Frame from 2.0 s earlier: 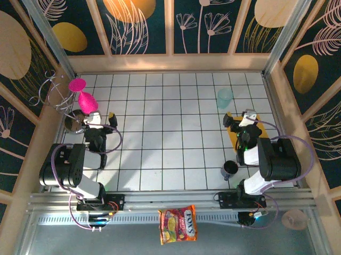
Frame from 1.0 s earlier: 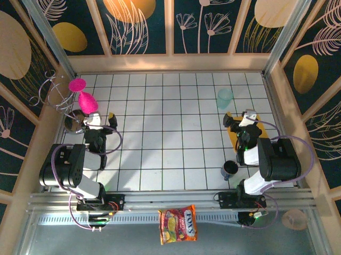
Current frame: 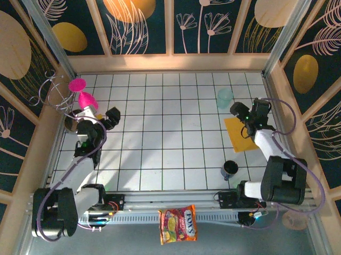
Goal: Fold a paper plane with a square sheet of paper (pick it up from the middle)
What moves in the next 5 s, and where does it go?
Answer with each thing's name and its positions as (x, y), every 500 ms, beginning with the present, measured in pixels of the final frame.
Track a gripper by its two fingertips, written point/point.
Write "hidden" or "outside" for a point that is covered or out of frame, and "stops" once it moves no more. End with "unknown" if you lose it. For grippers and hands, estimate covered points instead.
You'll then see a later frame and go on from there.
orange square paper sheet: (247, 133) (239, 131) (230, 130) (205, 130) (186, 132) (178, 133) (171, 135) stops
robot's left gripper: (101, 114)/(114, 108) (126, 116)/(138, 110) (136, 120)/(148, 113) (136, 121)/(148, 114) (136, 122)/(148, 114) (139, 123)/(150, 115) (152, 129)/(162, 122) (158, 135)/(165, 130) (157, 136)/(164, 131) (156, 132)/(167, 127) (156, 132)/(170, 126)
robot's right gripper: (235, 107)/(248, 116) (234, 117)/(245, 128) (222, 119)/(233, 128) (181, 122)/(191, 128) (192, 113)/(202, 118) (193, 119)/(204, 122) (179, 123)/(188, 131) (175, 120)/(183, 125) (174, 122)/(182, 125) (178, 125)/(186, 129) (179, 123)/(187, 127)

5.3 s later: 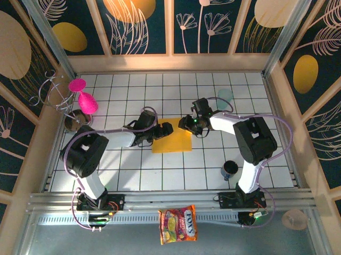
orange square paper sheet: (172, 135) (170, 134) (168, 134) (166, 130) (169, 118) (174, 108) (175, 109) (176, 109) (182, 110) (176, 121) (170, 129)
robot's left gripper: (159, 135)/(171, 130) (159, 134)/(171, 129) (159, 134)/(170, 129) (159, 134)/(164, 132) (165, 113)/(169, 111) (171, 106)/(173, 104) (169, 107)/(171, 105) (164, 112)/(169, 107) (145, 115)/(158, 108) (144, 124)/(156, 118) (152, 133)/(162, 128)
robot's right gripper: (179, 127)/(186, 130) (178, 128)/(184, 131) (173, 131)/(176, 133) (176, 128)/(180, 131) (184, 109)/(189, 113) (180, 107)/(183, 111) (181, 107)/(182, 109) (185, 107)/(185, 107) (193, 94)/(193, 94) (169, 120)/(169, 120) (171, 124)/(171, 124)

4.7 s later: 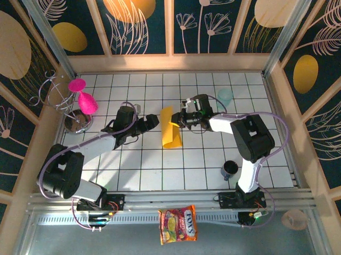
robot's left gripper: (146, 126)/(157, 120) (157, 131)/(166, 127) (159, 132)/(165, 129) (158, 132)/(163, 130) (158, 133)/(164, 131) (158, 133)/(164, 131) (158, 133)/(164, 132) (158, 133)/(164, 132) (158, 133)/(164, 132) (158, 133)/(164, 131) (156, 124)/(162, 123)
robot's right gripper: (169, 121)/(169, 121) (172, 125)/(172, 125) (174, 125)/(174, 125) (178, 120)/(181, 122) (184, 112)/(187, 114) (183, 114)/(186, 116) (181, 116)/(183, 117) (177, 120)/(179, 121) (172, 127)/(173, 127) (174, 130)/(174, 130) (174, 131)/(174, 131)

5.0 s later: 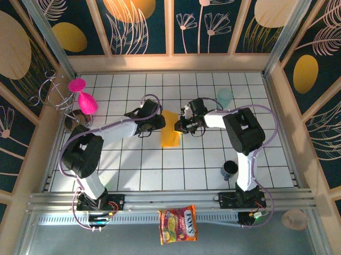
robot's left gripper: (156, 124)/(162, 123) (170, 129)/(171, 129) (170, 131)/(171, 131) (161, 132)/(161, 132) (164, 125)/(165, 125) (164, 129)/(165, 129) (155, 125)/(156, 125) (169, 125)/(169, 125) (152, 121)/(152, 121) (170, 119)/(170, 119) (154, 114)/(154, 113)

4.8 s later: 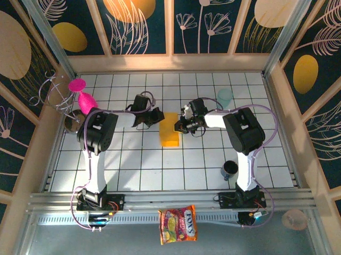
robot's left gripper: (163, 118)/(163, 118) (154, 113)/(154, 113) (165, 114)/(165, 114) (153, 108)/(153, 108) (168, 125)/(168, 124) (165, 135)/(165, 135) (158, 135)/(159, 135) (166, 141)/(166, 140) (156, 146)/(157, 146) (167, 141)/(168, 141) (160, 149)/(161, 149)

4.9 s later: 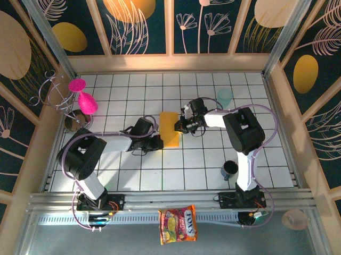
robot's left gripper: (162, 147)/(162, 147) (162, 137)/(163, 137) (164, 129)/(165, 129) (161, 129)/(164, 128) (162, 131)/(165, 129) (162, 131)/(165, 129) (162, 131)/(165, 129) (166, 121)/(170, 120) (163, 126)/(166, 125) stops
robot's right gripper: (175, 132)/(175, 132) (174, 130)/(174, 130) (175, 120)/(176, 121) (177, 129)/(181, 132) (177, 134)/(182, 137) (174, 137)/(178, 140) (176, 138)/(176, 138) (178, 142)/(178, 142) (178, 142)/(178, 142) (170, 136)/(170, 136) (168, 137)/(168, 137)

